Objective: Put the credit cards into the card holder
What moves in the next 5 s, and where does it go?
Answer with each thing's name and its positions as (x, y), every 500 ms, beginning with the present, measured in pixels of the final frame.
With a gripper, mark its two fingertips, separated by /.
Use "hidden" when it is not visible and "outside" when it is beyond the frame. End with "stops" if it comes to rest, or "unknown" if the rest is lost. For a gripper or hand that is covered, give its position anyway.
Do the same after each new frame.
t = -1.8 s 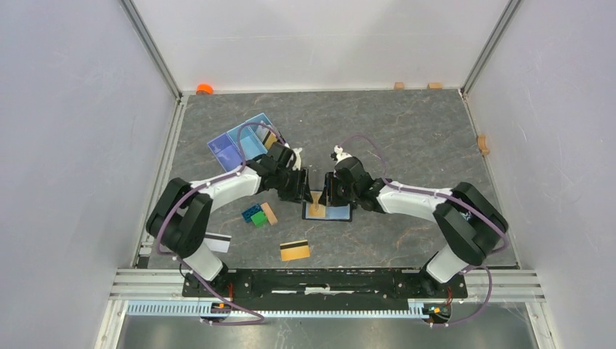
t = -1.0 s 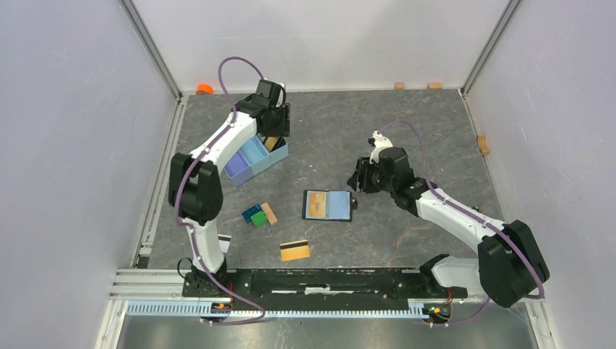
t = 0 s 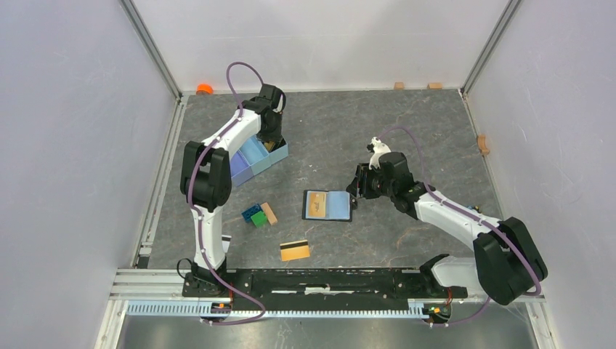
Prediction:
orange credit card: (270, 141) (269, 134) (268, 128) (267, 122) (299, 159) (331, 196) (330, 196) (328, 194) (321, 204) stops
robot's left gripper: (270, 141)/(276, 142) (270, 140)/(271, 140) (264, 129)/(264, 129) (264, 123)/(264, 123) (303, 163)/(303, 163) (320, 192)/(320, 192) (327, 193)/(329, 198) (329, 193)/(329, 193) (322, 205)/(322, 205) stops
robot's right gripper: (348, 188)/(357, 187) (348, 192)/(357, 191) (349, 195)/(358, 194) (350, 182)/(361, 177) (336, 190)/(345, 176) (332, 190)/(332, 190) (333, 189)/(333, 189) (340, 184)/(348, 178) (348, 202)/(362, 198) (353, 204)/(363, 201) (359, 200)/(361, 200)

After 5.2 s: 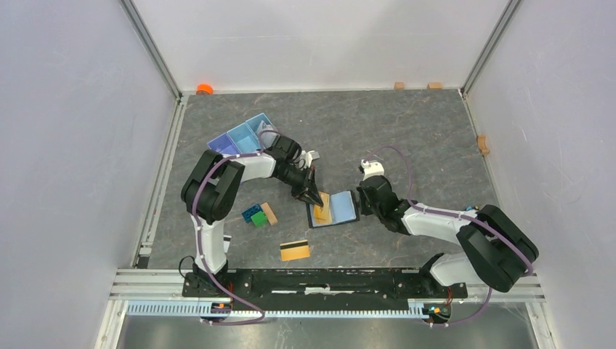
orange credit card: (322, 205) (325, 202) (330, 207) (332, 216) (333, 220) (333, 219) (333, 219) (334, 218) (336, 219) (338, 222) (340, 226)
black card holder with blue sleeves: (333, 208) (336, 215) (337, 219) stops
robot's left gripper: (322, 205)/(322, 205) (324, 206)/(324, 206) (330, 211)/(330, 211) (334, 217)/(334, 217) (334, 219)/(334, 219) (335, 219)/(335, 219) (336, 218)/(336, 218) (336, 218)/(336, 218) (337, 216)/(337, 216) (339, 218)/(339, 218) (340, 225)/(340, 225)

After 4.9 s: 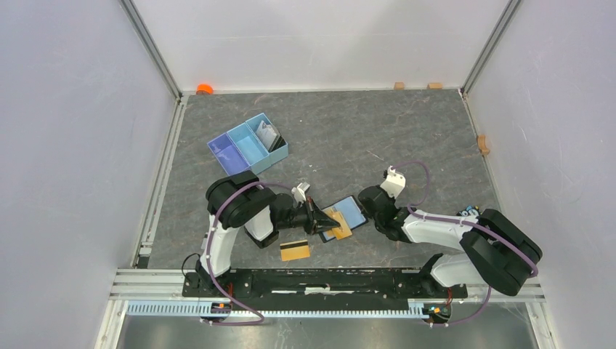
orange credit card: (340, 226) (338, 226) (337, 226) (337, 226) (338, 227) (323, 204) (306, 178) (301, 178) (298, 177) (305, 178) (322, 196)
black card holder with blue sleeves: (341, 219) (341, 218) (342, 218) (342, 218) (342, 218) (341, 218) (340, 218) (341, 218) (339, 209) stops
robot's left gripper: (339, 225)/(339, 225) (337, 225)/(337, 225) (337, 224)/(337, 224) (337, 225)/(337, 225) (339, 226)/(339, 226) (340, 209)/(340, 209) (306, 176)/(306, 176) (300, 179)/(300, 179) (299, 177)/(299, 177) (306, 179)/(306, 179) (324, 197)/(324, 197)
robot's right gripper: (369, 202)/(369, 202) (370, 203)/(370, 203) (371, 204)/(371, 204) (371, 204)/(371, 204) (371, 204)/(371, 204) (363, 193)/(383, 194) (344, 231)/(353, 226) (334, 246)/(342, 243) (323, 224)/(332, 223) (320, 204)/(333, 197) (323, 204)/(325, 202)

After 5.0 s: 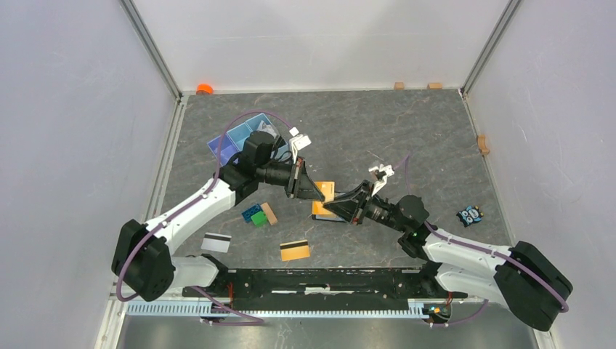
orange credit card: (323, 198) (327, 199) (330, 197) (330, 199) (330, 205) (331, 207) (332, 210) (332, 212) (333, 212) (334, 209) (335, 205)
robot's left gripper: (324, 198)/(324, 198) (325, 195)/(327, 199) (327, 198)/(327, 198) (328, 198)/(328, 198) (330, 205)/(330, 205) (332, 206)/(332, 206) (333, 207)/(333, 207) (331, 210)/(331, 210) (332, 209)/(332, 209) (333, 207)/(333, 207) (334, 203)/(334, 203)
robot's right gripper: (324, 204)/(324, 203) (330, 204)/(330, 204) (331, 206)/(335, 198) (359, 193)/(377, 190) (363, 200)/(372, 198) (369, 199)/(372, 199) (372, 200)/(373, 199) stops

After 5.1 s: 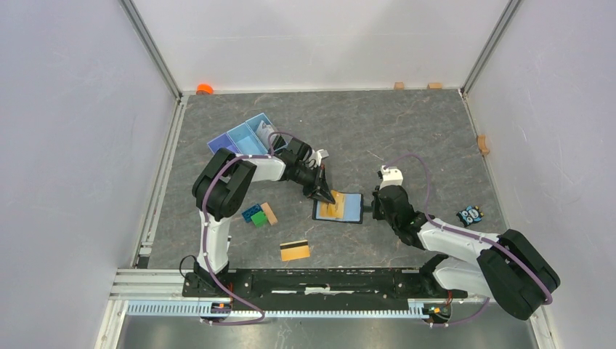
orange credit card: (336, 204) (338, 205) (341, 206) (342, 206) (344, 206) (346, 206) (351, 207) (350, 207) stops
robot's left gripper: (335, 203)/(335, 203) (338, 205)/(338, 205) (339, 205)/(339, 205) (332, 197)/(340, 196) (333, 209)/(341, 209) (339, 208)/(347, 209) (341, 206)/(352, 208) (319, 201)/(328, 202) (316, 202)/(323, 203) stops
robot's right gripper: (373, 202)/(373, 202) (373, 202)/(373, 202) (373, 202)/(373, 202) (375, 203)/(375, 203) (375, 203)/(375, 203) (375, 204)/(375, 204) (372, 203)/(379, 202) (358, 210)/(363, 209) (358, 216)/(361, 216) (356, 215)/(359, 216) (351, 215)/(354, 215)

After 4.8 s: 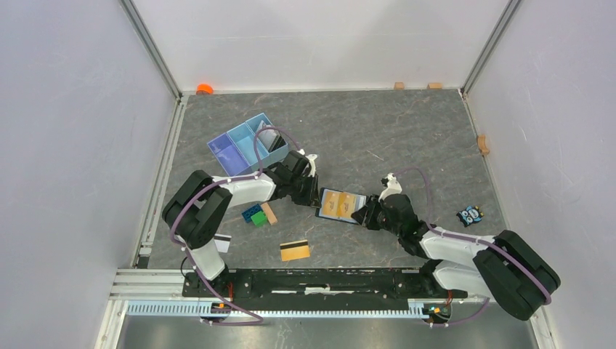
robot's left gripper: (319, 205)/(320, 206) (319, 205)/(319, 205) (321, 207)/(321, 207) (320, 208)/(322, 208) (288, 186)/(308, 187) (269, 139)/(292, 138) (278, 135)/(295, 135) (283, 141)/(295, 140) stops
robot's right gripper: (352, 215)/(355, 215) (348, 214)/(351, 215) (346, 210)/(349, 210) (332, 205)/(339, 203) (337, 194)/(356, 187) (341, 183)/(362, 173) (345, 185)/(366, 174) (345, 185)/(366, 175) (346, 185)/(367, 175) (345, 187)/(366, 177) (344, 189)/(363, 179)

